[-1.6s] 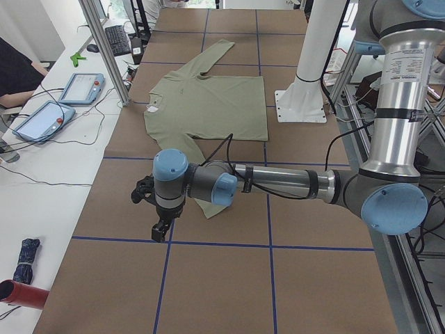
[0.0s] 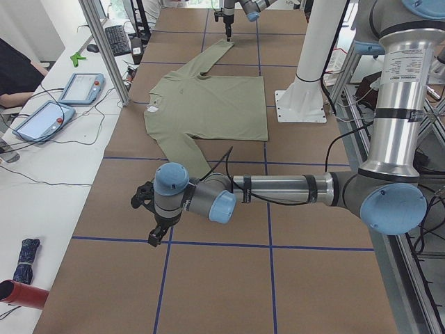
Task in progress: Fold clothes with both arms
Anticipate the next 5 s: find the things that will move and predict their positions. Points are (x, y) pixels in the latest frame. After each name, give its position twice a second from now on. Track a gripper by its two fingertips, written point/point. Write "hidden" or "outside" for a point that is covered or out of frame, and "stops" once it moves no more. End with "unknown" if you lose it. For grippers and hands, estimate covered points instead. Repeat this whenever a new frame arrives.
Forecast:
robot's right gripper: (229, 43)/(228, 36) (228, 43)/(227, 37) (229, 45)/(227, 39) (229, 46)/(228, 40) (229, 46)/(228, 42) (229, 45)/(228, 45) (227, 45)/(227, 45) (219, 44)/(219, 44) (205, 42)/(205, 42) (192, 49)/(192, 49) (188, 65)/(188, 65)

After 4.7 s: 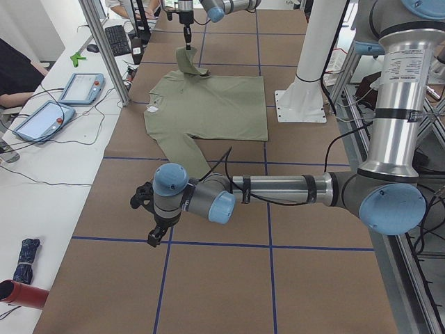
robot's left gripper: (158, 242)/(173, 221) (159, 245)/(175, 223) (160, 251)/(175, 229) (160, 252)/(175, 231) (159, 252)/(174, 230) (159, 252)/(174, 230) (160, 244)/(171, 221) (183, 227)/(188, 205) (212, 210)/(211, 190) (221, 211)/(218, 192) (221, 216)/(217, 198)
robot's right gripper: (188, 53)/(188, 52) (192, 74)/(191, 74) (205, 94)/(205, 94) (204, 101)/(204, 101) (207, 113)/(206, 112) (211, 117)/(207, 111) (208, 109)/(205, 100) (206, 80)/(205, 71) (209, 55)/(209, 47) (211, 45)/(210, 37) (212, 44)/(210, 36)

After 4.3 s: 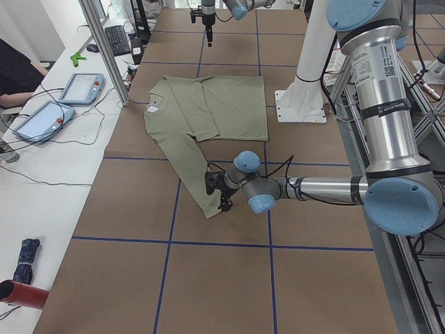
robot's left gripper: (219, 208)/(217, 189) (221, 214)/(217, 196) (221, 217)/(217, 199) (219, 217)/(216, 200) (219, 215)/(216, 201) (219, 216)/(216, 202) stops

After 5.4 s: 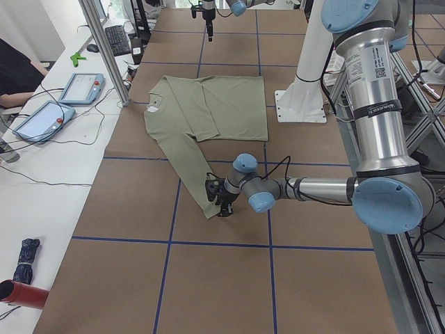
olive green long-sleeve shirt: (199, 120) (199, 120) (199, 120) (199, 120) (199, 120) (200, 120) (200, 120) (201, 117) (202, 114) (204, 111) (207, 106)
robot's left gripper: (220, 216)/(217, 205) (221, 218)/(217, 201) (221, 219)/(217, 202) (221, 220)/(217, 203) (220, 217)/(217, 206) (218, 209)/(218, 209) (219, 196)/(219, 196) (209, 162)/(209, 161) (186, 124)/(186, 123) (179, 76)/(179, 76) (205, 56)/(205, 56)
robot's right gripper: (211, 42)/(209, 35) (211, 42)/(209, 34) (211, 42)/(209, 34) (211, 42)/(209, 34) (210, 41)/(209, 34) (210, 41)/(209, 34) (211, 40)/(210, 32) (216, 37)/(215, 29) (220, 33)/(219, 26) stops

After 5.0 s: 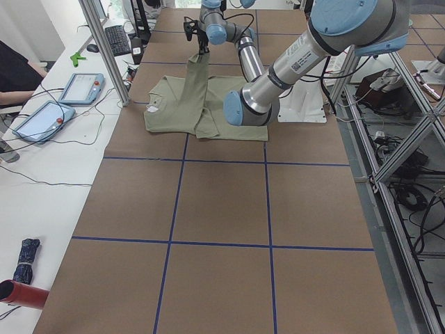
robot's left gripper: (204, 55)/(204, 55) (206, 63)/(206, 63) (219, 60)/(217, 57) (215, 76)/(213, 64) (216, 94)/(216, 80) (221, 112)/(223, 99) (224, 118)/(226, 104) (225, 116)/(227, 102) stops
robot's right gripper: (222, 33)/(221, 26) (222, 33)/(221, 26) (221, 33)/(220, 26) (220, 34)/(220, 27) (222, 40)/(222, 34) (231, 56)/(232, 49) (249, 72)/(250, 65) (256, 79)/(257, 71) (258, 81)/(259, 73) stops

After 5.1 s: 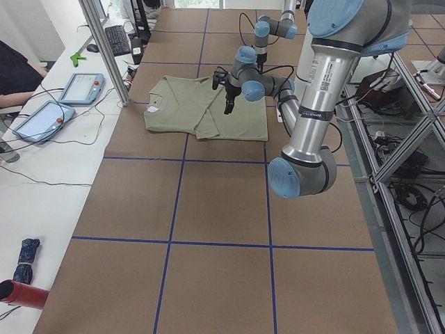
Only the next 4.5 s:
robot's left gripper: (226, 114)/(227, 100) (226, 114)/(227, 100) (227, 116)/(228, 102) (249, 127)/(247, 113) (263, 137)/(259, 124) (264, 141)/(260, 129) (264, 143)/(261, 133) (263, 142)/(261, 136) (263, 137)/(263, 136) (268, 128)/(268, 128)
robot's right gripper: (260, 81)/(260, 76) (260, 80)/(260, 78) (260, 79)/(260, 78) (260, 76)/(260, 76) (260, 74)/(260, 74) (259, 74)/(259, 74) (259, 74)/(259, 73) (258, 73)/(258, 73) (258, 71)/(258, 71) (262, 67)/(262, 67)

